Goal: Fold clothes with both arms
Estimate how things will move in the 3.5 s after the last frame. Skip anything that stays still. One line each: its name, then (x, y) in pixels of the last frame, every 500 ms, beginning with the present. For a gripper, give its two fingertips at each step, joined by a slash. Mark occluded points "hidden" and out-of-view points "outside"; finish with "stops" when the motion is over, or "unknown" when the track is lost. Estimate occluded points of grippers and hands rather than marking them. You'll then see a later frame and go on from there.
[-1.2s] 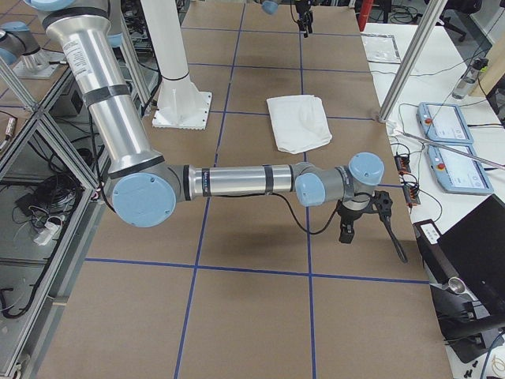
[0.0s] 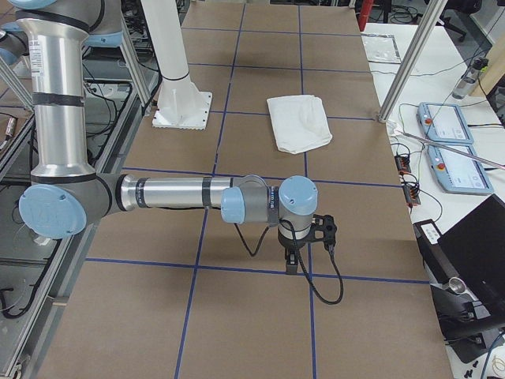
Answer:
robot's right gripper: (290, 241)/(290, 269) (292, 232)/(292, 258) (291, 225)/(291, 250) stops

